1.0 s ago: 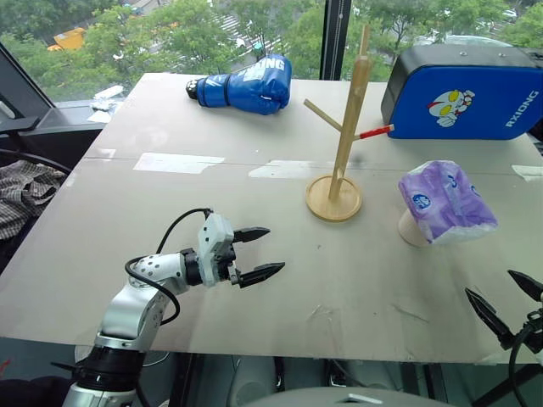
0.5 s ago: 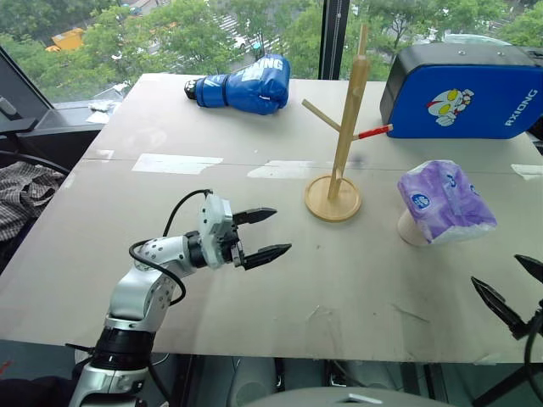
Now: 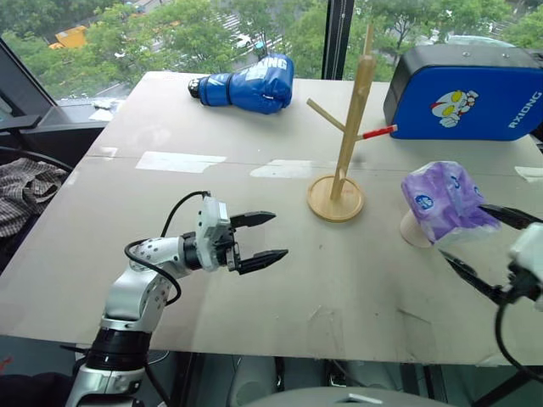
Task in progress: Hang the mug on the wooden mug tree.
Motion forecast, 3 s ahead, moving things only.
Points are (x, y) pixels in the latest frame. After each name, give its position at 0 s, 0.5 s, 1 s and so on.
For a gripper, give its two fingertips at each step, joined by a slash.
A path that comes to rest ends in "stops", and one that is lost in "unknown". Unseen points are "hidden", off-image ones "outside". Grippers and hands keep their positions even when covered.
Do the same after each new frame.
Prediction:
purple tissue pack: (447, 203) (479, 199) (520, 195) (508, 218) (505, 218) stops
pale pink mug: (429, 215) (429, 215) (429, 215) (428, 210) (426, 202) (424, 193) (382, 147)
left gripper: (277, 215)/(288, 251) (282, 213)/(295, 250) (288, 211)/(301, 249) (290, 210)/(303, 250) (289, 207)/(302, 249) (288, 204)/(300, 248) (281, 194)/(295, 236)
right gripper: (439, 249)/(478, 206) (467, 231)/(495, 198) (511, 210)/(531, 188) (485, 220)/(513, 196) (467, 207)/(484, 190) (448, 194)/(456, 184) (400, 129)/(405, 120)

